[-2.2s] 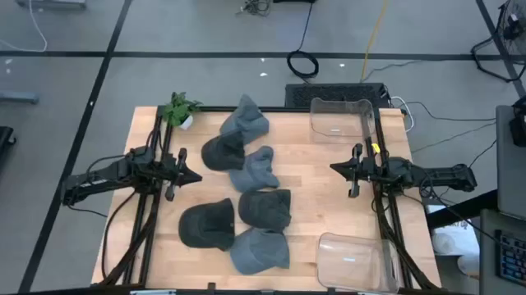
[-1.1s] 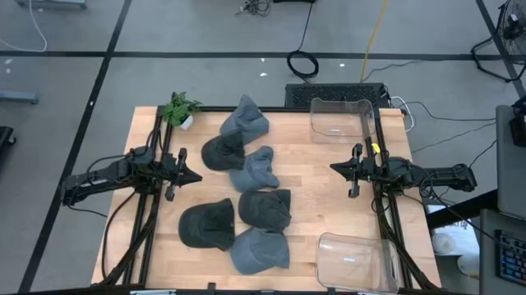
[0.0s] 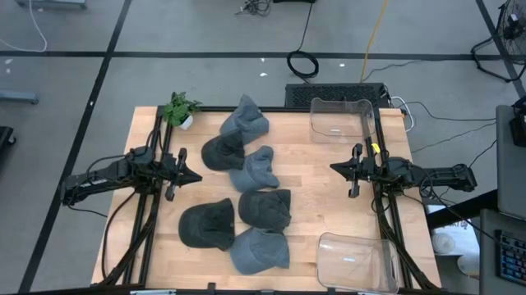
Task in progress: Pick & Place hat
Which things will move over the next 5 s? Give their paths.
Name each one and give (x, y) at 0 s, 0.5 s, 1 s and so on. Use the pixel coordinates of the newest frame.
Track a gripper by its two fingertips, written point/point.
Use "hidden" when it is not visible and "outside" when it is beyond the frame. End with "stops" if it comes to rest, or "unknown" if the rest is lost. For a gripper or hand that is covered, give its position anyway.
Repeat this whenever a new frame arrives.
robot's left gripper: (203, 179)/(202, 180) (203, 179)/(202, 180) (203, 179)/(202, 180) (203, 179)/(202, 180) (203, 179)/(202, 180) (203, 179)/(202, 180) (203, 179)/(202, 180) (203, 166)/(203, 168) (198, 159)/(198, 161) (198, 158)/(198, 159) (206, 158)/(208, 163)

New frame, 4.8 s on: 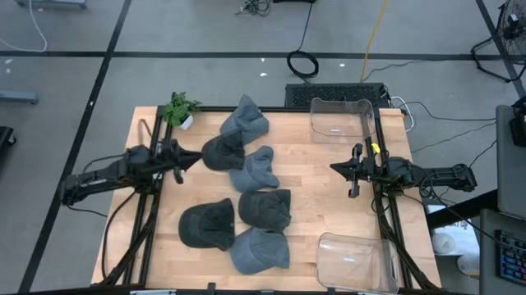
black baseball cap: (223, 151) (223, 151) (223, 151) (223, 151) (223, 151) (223, 151) (223, 151) (222, 147) (232, 149) (241, 151) (250, 154)
robot's left gripper: (203, 155)/(204, 158) (210, 154)/(214, 162) (229, 155)/(231, 165) (232, 155)/(233, 165) (238, 155)/(238, 157) (231, 155)/(232, 159) (230, 152)/(232, 162) (231, 158)/(231, 159) (236, 151)/(236, 151) (252, 160)/(252, 160) (260, 170)/(260, 170)
robot's right gripper: (329, 168)/(329, 168) (329, 168)/(329, 168) (329, 168)/(329, 168) (329, 168)/(329, 168) (329, 168)/(329, 168) (329, 168)/(329, 168) (329, 168)/(329, 168) (329, 168)/(329, 168) (329, 168)/(329, 168) (338, 159)/(338, 159) (330, 156)/(330, 156)

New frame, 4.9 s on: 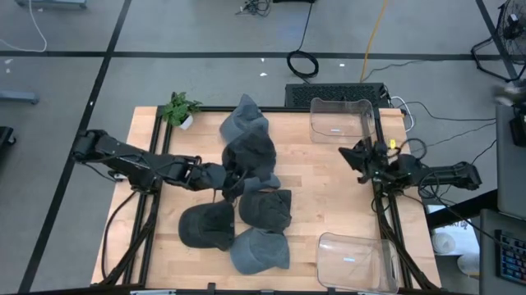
black baseball cap: (249, 153) (253, 156) (257, 158) (258, 160) (257, 160) (258, 159) (277, 156) (307, 126) (338, 96) (330, 109) (331, 116)
robot's left gripper: (257, 169)/(257, 170) (267, 170)/(267, 170) (267, 176)/(267, 176) stops
robot's right gripper: (336, 152)/(336, 152) (310, 162)/(309, 160) (283, 162)/(280, 158) (279, 166)/(270, 162) (268, 168)/(265, 163) (269, 170)/(268, 168) (283, 147)/(282, 146) (314, 107)/(314, 106) (330, 82)/(330, 81) (325, 96)/(325, 96) (329, 104)/(330, 104)

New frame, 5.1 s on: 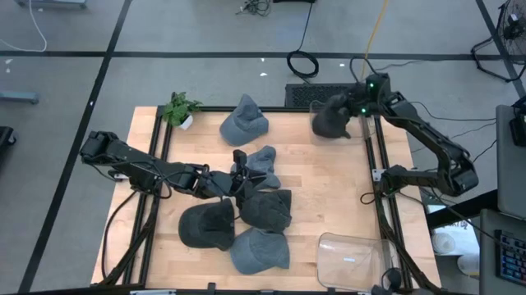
black baseball cap: (332, 116) (333, 116) (334, 117) (334, 118) (335, 118) (336, 118) (338, 120) (341, 123) (341, 124) (341, 124) (341, 129)
robot's right gripper: (332, 104)/(333, 104) (338, 101)/(344, 97) (333, 95)/(342, 89) (335, 114)/(335, 114) (348, 116)/(348, 116) (340, 111)/(340, 111) (334, 121)/(334, 121) (339, 122)/(339, 122) (339, 128)/(339, 128) (334, 119)/(334, 119) (333, 122)/(333, 122)

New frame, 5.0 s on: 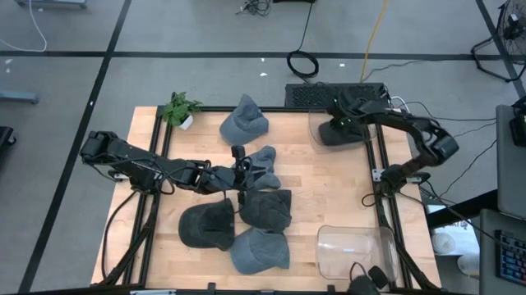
black baseball cap: (265, 210) (265, 210) (265, 210) (265, 210) (265, 210) (259, 205) (254, 201) (252, 201) (263, 194) (282, 183) (303, 146)
blue-grey baseball cap: (255, 170) (255, 170) (255, 170) (255, 170) (255, 170) (247, 165) (242, 162) stops
robot's right gripper: (333, 122)/(333, 122) (307, 128)/(307, 128) (292, 202)/(288, 187) (289, 223)/(283, 211) (288, 226)/(280, 213) (279, 204)/(276, 192) (272, 211)/(267, 202) (267, 209)/(263, 202) (267, 201)/(267, 200) (288, 172)/(288, 172) (318, 131)/(318, 131)

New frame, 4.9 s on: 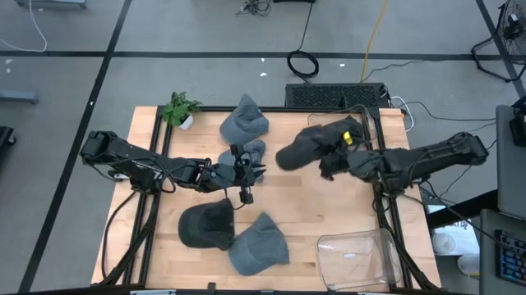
black baseball cap: (302, 147) (305, 141) (321, 123) (326, 124) (332, 125) (334, 129) (334, 133) stops
robot's left gripper: (265, 165)/(266, 169) (272, 155)/(273, 159) (265, 138)/(270, 144) stops
robot's right gripper: (313, 138)/(313, 138) (320, 125)/(320, 125) (336, 111)/(336, 111) (346, 108)/(346, 108) (334, 115)/(334, 115) (326, 133)/(326, 133) (332, 126)/(332, 126) (335, 128)/(337, 124) (335, 128)/(347, 116) (354, 111)/(371, 104) (331, 122)/(341, 112)

